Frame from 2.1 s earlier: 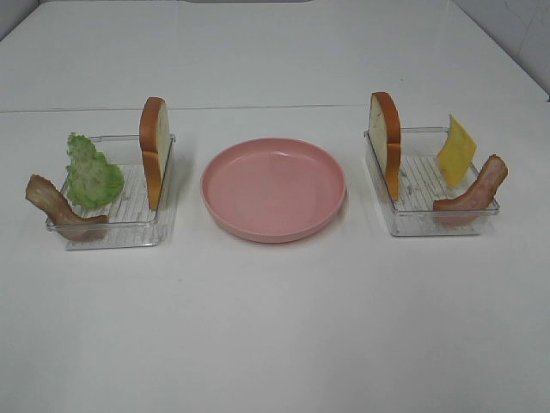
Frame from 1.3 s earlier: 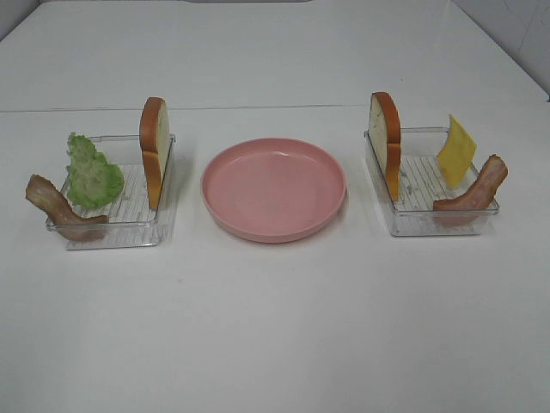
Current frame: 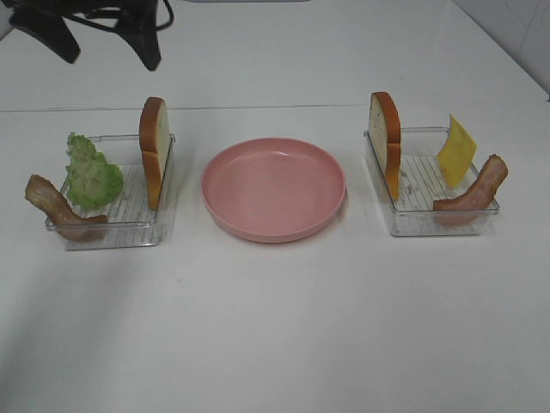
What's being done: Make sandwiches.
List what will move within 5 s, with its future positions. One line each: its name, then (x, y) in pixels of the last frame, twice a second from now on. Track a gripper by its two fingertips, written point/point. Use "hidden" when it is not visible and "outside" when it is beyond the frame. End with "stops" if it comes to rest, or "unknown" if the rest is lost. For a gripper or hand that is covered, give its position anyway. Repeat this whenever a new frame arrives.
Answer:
slice of white bread: (155, 152) (155, 152) (155, 152) (152, 155) (144, 161) (149, 144) (189, 80) (271, 124) (295, 158) (292, 173) (279, 178)
left gripper: (72, 62)/(153, 70) (87, 93)/(163, 104) (101, 125)/(173, 138) (113, 143)/(171, 156) (121, 141)/(153, 152) (127, 121)/(156, 132) (158, 57)/(192, 67) (243, 107)/(274, 114) (269, 142)/(298, 147) (256, 160)/(296, 161) (227, 169)/(286, 164)

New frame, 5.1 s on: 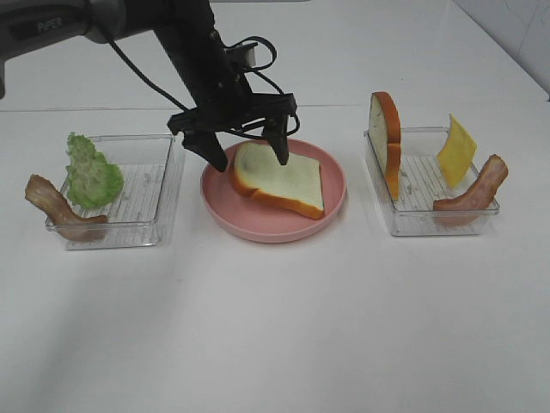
slice of white bread: (277, 179) (272, 189) stops
green lettuce leaf: (92, 174) (92, 174) (92, 174) (92, 174) (92, 174) (91, 175) (89, 169) (144, 99) (236, 94) (297, 133) (296, 165)
left gripper: (222, 170)/(284, 164) (130, 92)/(200, 98) (32, 77)/(107, 88) (18, 125)/(88, 137) (37, 158)/(93, 169) (59, 163)/(75, 165) (69, 154)/(76, 157) (127, 86)/(133, 88) (219, 85)/(225, 86) (281, 125)/(287, 125) (285, 160)/(291, 159)

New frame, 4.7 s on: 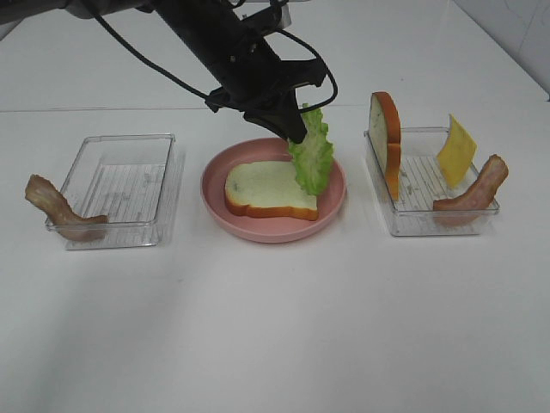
green lettuce leaf: (311, 151) (286, 174) (273, 183) (270, 184) stops
left gripper: (296, 142)/(302, 141) (278, 172)/(284, 171) (249, 176)/(255, 176) (217, 130)/(263, 137) (165, 115)/(232, 124) (82, 146)/(142, 151) (0, 176)/(52, 179) (0, 198)/(70, 202) (10, 202)/(57, 204) (16, 200)/(53, 202) (28, 200)/(44, 202)

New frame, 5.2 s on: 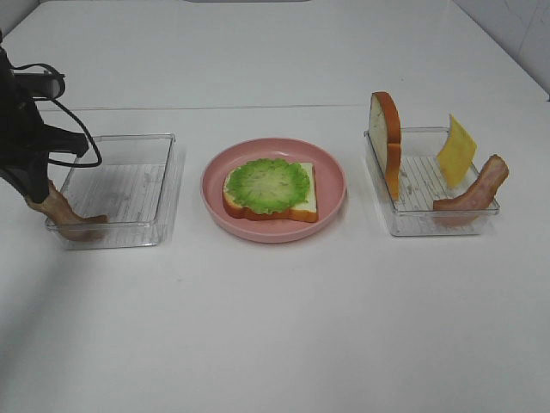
brown bacon strip: (63, 212) (58, 145) (155, 75) (272, 99) (306, 132) (310, 150) (288, 170) (272, 176) (266, 178) stops
left gripper: (33, 200)/(40, 202) (40, 135)/(46, 137) (140, 67)/(147, 68) (266, 93)/(272, 93) (303, 120)/(309, 120) (304, 142)/(310, 141) (276, 162)/(282, 162) (244, 161)/(261, 166) (222, 153)/(266, 168) (188, 118)/(255, 137) (98, 39)/(159, 50)

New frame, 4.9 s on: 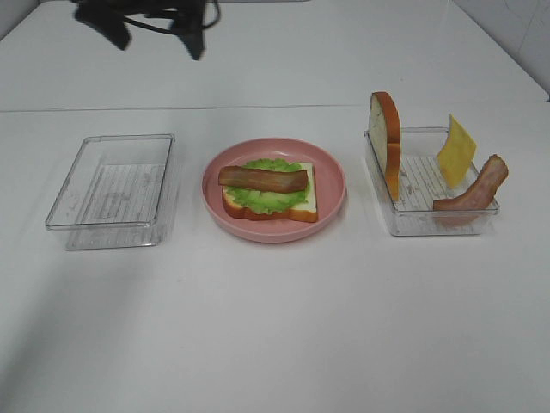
left gripper: (123, 48)/(197, 59) (0, 0)/(9, 11) outside outside outside outside outside outside outside outside outside
right gripper: outside outside outside outside outside outside outside outside outside (468, 135)/(548, 143) (465, 155)/(542, 165)

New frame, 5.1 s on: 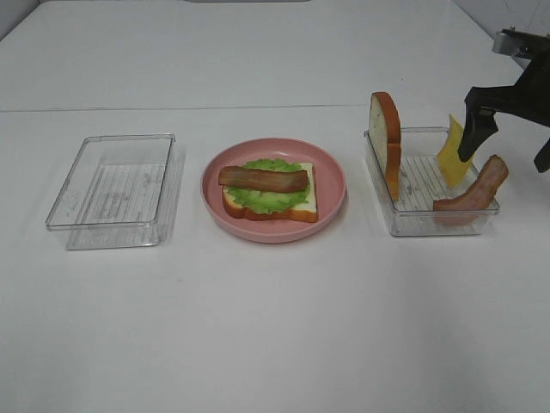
pinkish bacon strip: (474, 194) (474, 194) (474, 194) (474, 195) (481, 190) (484, 151) (364, 117) (261, 95) (231, 122) (233, 151) (247, 157)
right gripper: (463, 161)/(541, 171) (456, 182)/(525, 192) (470, 184)/(512, 190) (482, 187)/(500, 189) (493, 180)/(498, 181) (490, 134)/(495, 136) (364, 92)/(368, 95) (255, 64)/(260, 69) (224, 95)/(229, 99) (233, 129)/(237, 133) (262, 151)/(267, 153)

